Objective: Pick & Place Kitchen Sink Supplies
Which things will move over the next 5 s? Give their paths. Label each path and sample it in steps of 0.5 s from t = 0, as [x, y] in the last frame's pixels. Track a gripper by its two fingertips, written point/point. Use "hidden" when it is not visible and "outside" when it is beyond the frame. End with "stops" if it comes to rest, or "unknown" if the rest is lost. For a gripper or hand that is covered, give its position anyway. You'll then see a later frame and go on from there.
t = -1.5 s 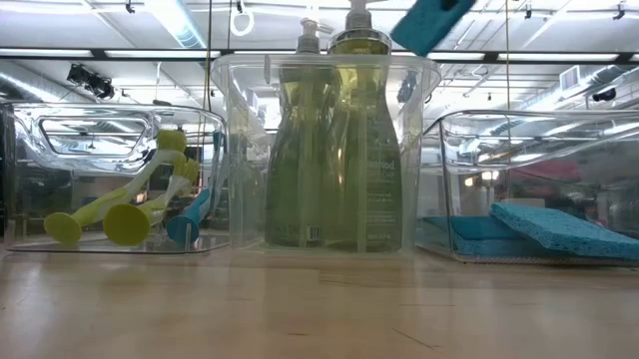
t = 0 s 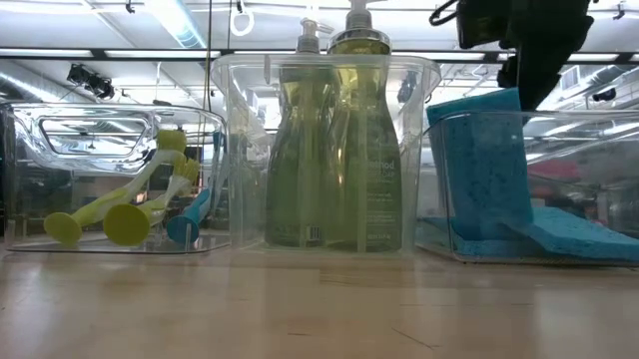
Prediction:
blue sponge: [480, 166] [480, 166] [480, 166] [480, 166] [480, 166] [480, 166] [480, 166] [481, 167] [481, 168] [486, 157] [494, 143]
robot's right gripper: [520, 114]/[513, 133] [499, 85]/[496, 102] [475, 41]/[471, 63] outside/[479, 32] outside/[481, 32] [471, 53]/[459, 77] [494, 67]/[479, 89] [503, 89]/[484, 107] [498, 118]/[485, 130] [493, 122]/[493, 123] [485, 82]/[485, 83]

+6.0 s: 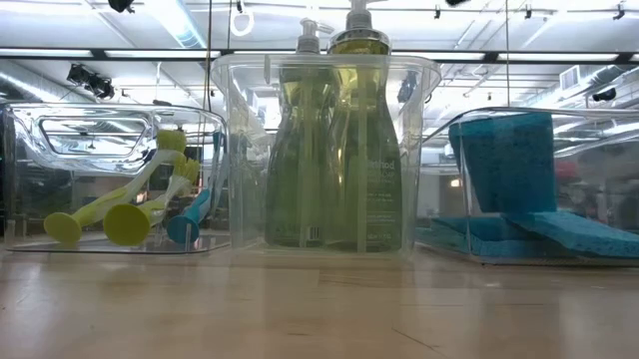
robot's left gripper: outside outside outside outside [168, 11]/[168, 11] [167, 53]/[166, 53] [171, 31]/[170, 29] [169, 14]/[168, 12] stops
robot's right gripper: outside/[453, 13] outside outside outside [428, 26]/[428, 29] [431, 43]/[430, 46] [433, 66]/[432, 68] [462, 63]/[460, 66] [471, 83]/[469, 85] [481, 93]/[479, 95] [498, 106]/[496, 109]

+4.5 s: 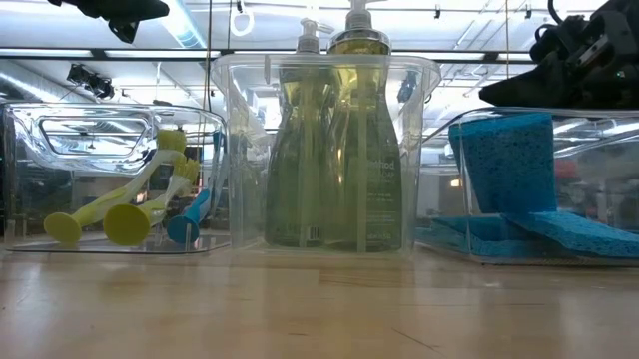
robot's left gripper: [170, 14]/[168, 12] [171, 15]/[169, 13] [173, 7]/[172, 5] [173, 6]/[172, 4] [173, 6]/[172, 4] [173, 6]/[172, 4] [174, 6]/[172, 4] [175, 3]/[173, 0] [181, 10]/[180, 8] [178, 59]/[176, 57] [165, 55]/[163, 53]
robot's right gripper: [481, 93]/[479, 95] [498, 106]/[496, 109] [505, 106]/[502, 108] [507, 126]/[504, 128] [505, 115]/[503, 116] [508, 100]/[505, 103] [509, 109]/[507, 111] stops

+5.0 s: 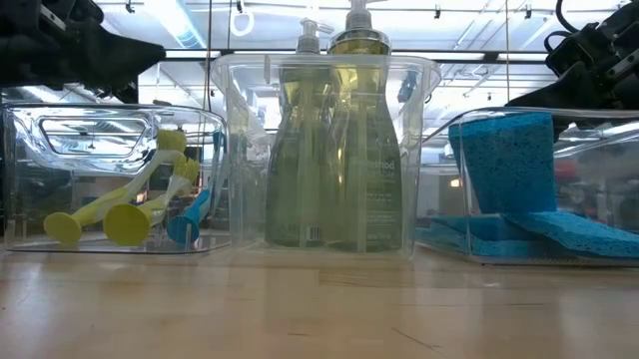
robot's left gripper: [165, 55]/[163, 53] [158, 65]/[155, 63] [149, 84]/[147, 82] stops

